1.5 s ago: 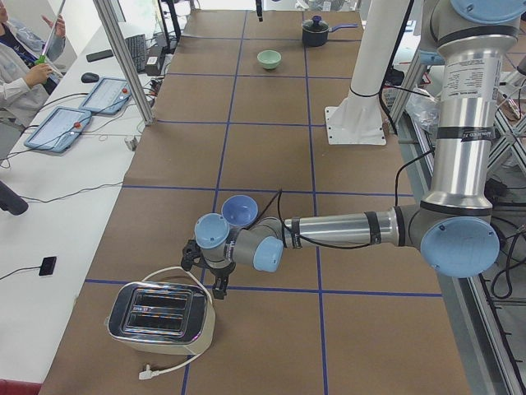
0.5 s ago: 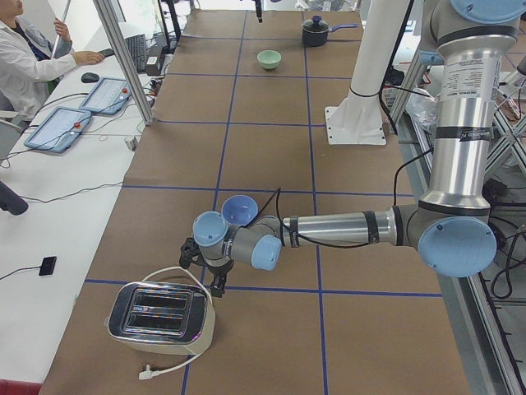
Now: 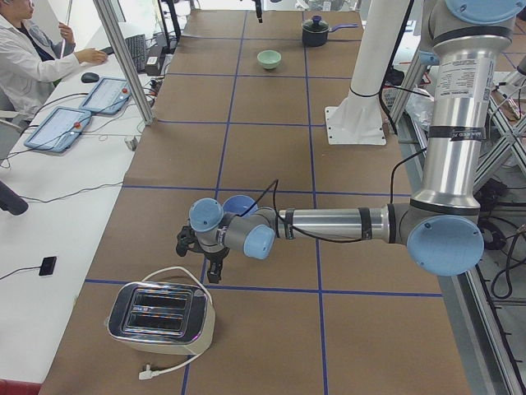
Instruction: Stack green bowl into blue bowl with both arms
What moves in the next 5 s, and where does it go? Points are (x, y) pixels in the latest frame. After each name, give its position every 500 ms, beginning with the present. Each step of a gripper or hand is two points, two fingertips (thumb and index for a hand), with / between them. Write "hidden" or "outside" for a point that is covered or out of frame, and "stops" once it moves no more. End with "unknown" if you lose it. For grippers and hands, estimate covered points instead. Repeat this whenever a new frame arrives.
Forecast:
blue bowl: (239, 211) (239, 211) (239, 211) (239, 211) (239, 211) (239, 211) hidden hidden hidden hidden (236, 131)
human hand on the right: (63, 29)/(60, 23) (67, 30)/(63, 25) (70, 32)/(66, 26) (73, 33)/(68, 27) (73, 33)/(69, 28) (75, 34)/(71, 29) (76, 35)/(73, 30) stops
robot's left gripper: (218, 278)/(224, 252) (218, 260)/(223, 236) (218, 245)/(223, 222) (225, 233)/(228, 211) (228, 232)/(231, 211) (233, 229)/(236, 214) (235, 229)/(238, 215) (237, 225)/(238, 222) (238, 210)/(238, 209) (235, 179)/(235, 178) (241, 146)/(241, 145)

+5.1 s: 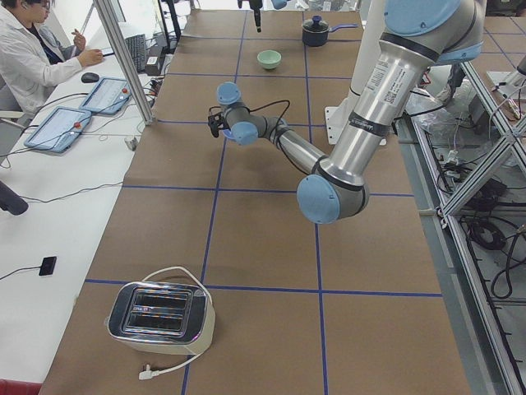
blue bowl: (236, 131) (242, 125) (247, 120) (250, 118) stops
robot's left gripper: (242, 142)/(241, 141) (250, 128)/(249, 127) (253, 126)/(253, 125) (253, 128)/(253, 127) (253, 130)/(252, 121) (242, 129)/(240, 113) (220, 131)/(219, 112) (214, 136)/(215, 117) stops
robot's right gripper: (258, 29)/(258, 22) (258, 29)/(257, 22) (258, 30)/(257, 23) (258, 30)/(257, 24) (258, 30)/(257, 24) (255, 30)/(254, 24) (250, 34)/(247, 27) (254, 37)/(251, 31) (261, 42)/(257, 37) (265, 48)/(261, 42) (267, 52)/(262, 47)

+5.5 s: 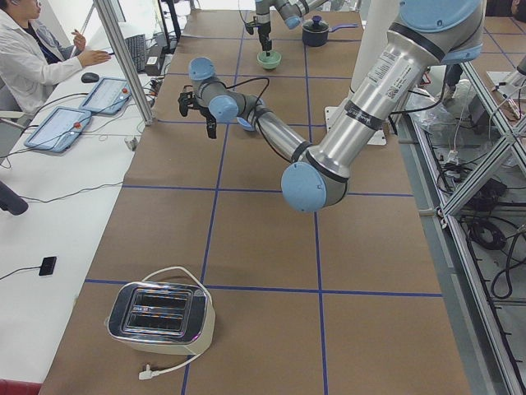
green bowl: (269, 59) (270, 60) (270, 61) (270, 62) (267, 63) (260, 64) (253, 71) (248, 82) (247, 92) (249, 102) (250, 111)
human hand on the left: (101, 57)/(111, 54) (101, 57)/(111, 54) (96, 56)/(106, 55) (83, 55)/(91, 58) (77, 59)/(82, 64) (83, 59)/(90, 63) (98, 56)/(108, 56) (101, 56)/(111, 55) stops
robot's left gripper: (214, 138)/(214, 120) (214, 138)/(214, 120) (214, 139)/(214, 121) (213, 140)/(214, 121) (213, 141)/(214, 123) (212, 144)/(213, 126) (207, 154)/(209, 135) (203, 166)/(207, 147) (203, 172)/(208, 153) stops
robot's right gripper: (267, 53)/(263, 49) (266, 54)/(265, 52) (265, 53)/(265, 53) (265, 53)/(264, 53) (262, 54)/(262, 54) (256, 56)/(256, 56) (245, 59)/(245, 59) (245, 72)/(245, 71) (245, 89)/(245, 88) (246, 99)/(246, 99) (248, 104)/(248, 103)

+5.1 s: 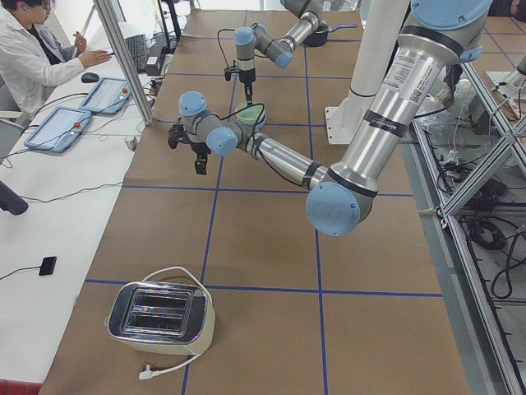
robot's left gripper: (204, 174)/(208, 155) (204, 175)/(209, 156) (204, 175)/(209, 156) (204, 175)/(208, 156) (204, 174)/(208, 155) (204, 175)/(209, 156) (204, 175)/(209, 156) (204, 174)/(208, 155) (201, 174)/(205, 155) (183, 189)/(190, 169) (169, 205)/(180, 183)
robot's right gripper: (249, 104)/(249, 104) (250, 106)/(250, 106) (249, 106)/(249, 106) (250, 107)/(250, 107) (251, 108)/(251, 108) (251, 109)/(250, 105) (250, 109)/(249, 100) (242, 97)/(242, 89) (235, 77)/(234, 72) (225, 47)/(226, 42) (232, 28)/(232, 21)

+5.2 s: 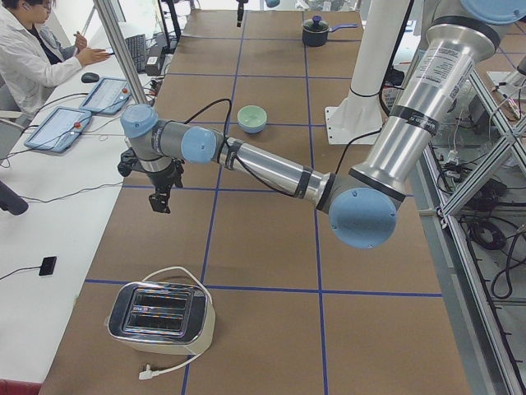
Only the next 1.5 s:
robot's left gripper: (167, 213)/(179, 190) (174, 247)/(186, 220) (186, 267)/(197, 238) (195, 275)/(204, 245)
robot's right gripper: (238, 23)/(238, 16) (248, 7)/outside (255, 2)/outside (255, 2)/outside

